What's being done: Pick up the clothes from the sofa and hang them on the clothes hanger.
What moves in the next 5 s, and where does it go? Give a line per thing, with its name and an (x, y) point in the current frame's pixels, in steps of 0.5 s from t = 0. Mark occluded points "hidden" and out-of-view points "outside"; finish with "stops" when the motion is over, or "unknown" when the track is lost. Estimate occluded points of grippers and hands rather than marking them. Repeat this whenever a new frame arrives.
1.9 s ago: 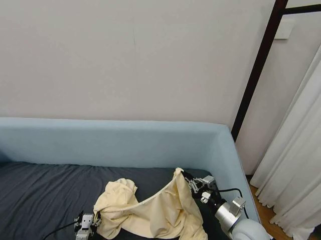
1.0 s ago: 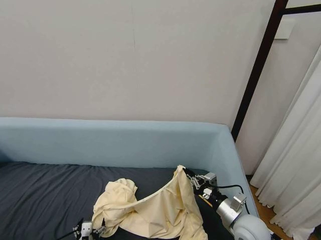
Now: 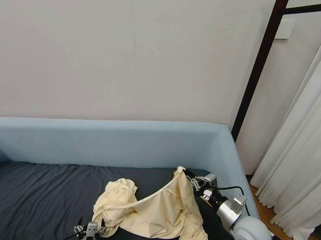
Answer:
cream shirt: (152, 209) (152, 209) (152, 209) (152, 209) (153, 209) (154, 190) (150, 148) (147, 152) (148, 195) stops
robot's left gripper: (92, 222) (88, 217) (89, 211) (96, 212) (95, 209) (105, 163) (63, 58) (88, 138) (96, 162) (88, 163) (89, 164)
robot's right gripper: (188, 173) (189, 172) (189, 172) (189, 173) (190, 172) (201, 156) (228, 67) (185, 141) (180, 174) (199, 192) (204, 189)

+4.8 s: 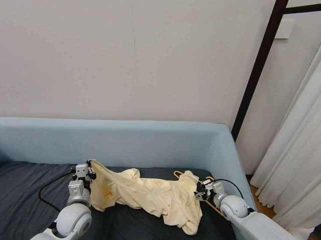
cream shirt: (147, 196) (147, 196) (147, 196) (147, 195) (148, 195) (150, 193) (149, 195) (148, 195) (150, 195) (152, 195) (153, 195)
yellow clothes hanger: (203, 193) (203, 193) (203, 193) (203, 192) (205, 186) (214, 158) (218, 137) (180, 160) (163, 168) (153, 170) (143, 172)
robot's left gripper: (88, 164) (89, 163) (89, 162) (89, 163) (89, 162) (90, 161) (91, 161) (94, 159) (98, 153) (102, 153) (115, 166)
robot's right gripper: (203, 189) (208, 191) (212, 191) (212, 194) (214, 189) (224, 159) (233, 144) (200, 159) (169, 182) (168, 177) (160, 174)

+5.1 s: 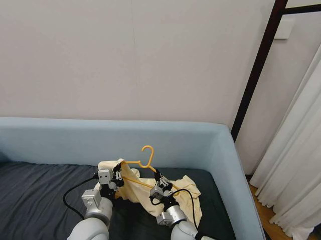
cream shirt: (152, 195) (151, 195) (148, 191) (146, 186) (146, 182) (147, 182) (146, 182) (145, 184) (144, 185) (139, 187) (138, 189)
yellow clothes hanger: (140, 171) (143, 174) (142, 169) (141, 161) (147, 153) (147, 154) (147, 154) (144, 154) (141, 155) (130, 158) (124, 162)
robot's left gripper: (118, 167) (132, 173) (141, 190) (139, 200) (142, 196) (160, 195) (155, 197) (142, 187) (113, 149) (102, 155) (103, 166)
robot's right gripper: (158, 174) (159, 175) (156, 172) (158, 162) (164, 153) (165, 153) (165, 152) (162, 148) (161, 150) (149, 151) (144, 152)

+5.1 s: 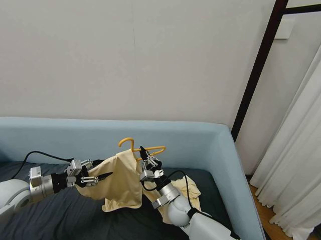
yellow clothes hanger: (124, 163) (123, 164) (122, 163) (121, 161) (121, 161) (122, 160) (122, 160) (121, 159) stops
robot's left gripper: (104, 168) (102, 169) (102, 168) (100, 168) (101, 167) (101, 167) (102, 166) (101, 166) (100, 166) (99, 163) (102, 166)
robot's right gripper: (143, 152) (143, 153) (142, 158) (155, 176) (168, 188) (167, 191) (166, 190) (166, 192) (171, 181) (174, 176) (158, 215)

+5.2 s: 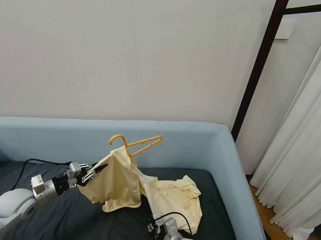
cream shirt: (139, 189) (139, 189) (139, 190) (139, 190) (139, 190) (139, 188) (139, 185) (143, 173) (144, 181) (143, 184) (142, 185)
yellow clothes hanger: (121, 158) (120, 158) (120, 159) (120, 159) (120, 158) (119, 157) (119, 155) (127, 144) (133, 146) (132, 149) (130, 151)
robot's left gripper: (101, 166) (100, 167) (100, 166) (100, 166) (99, 165) (99, 165) (99, 163) (106, 152) (111, 155) (108, 160) (108, 159)
robot's right gripper: (151, 220) (162, 187) (168, 174) (158, 181) (149, 188) (151, 194) (160, 178) (173, 148) (174, 173) (175, 210) (180, 199)

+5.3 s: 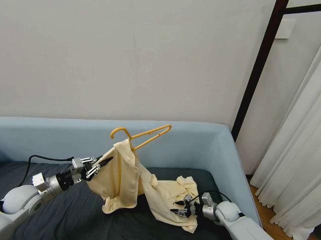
cream shirt: (141, 186) (141, 186) (141, 182) (144, 171) (150, 161) (153, 159) (156, 157) (156, 158) (153, 163) (151, 169) (154, 167)
yellow clothes hanger: (128, 152) (128, 152) (128, 150) (131, 146) (134, 146) (133, 150) (132, 153) (134, 154) (139, 152) (145, 149) (150, 145)
robot's left gripper: (106, 159) (106, 159) (106, 158) (110, 154) (117, 165) (118, 174) (113, 172) (116, 166) (130, 176) (131, 169) (134, 160)
robot's right gripper: (177, 206) (178, 208) (180, 195) (197, 139) (220, 107) (216, 90) (223, 83) (211, 87) (193, 107) (175, 126) (164, 164)

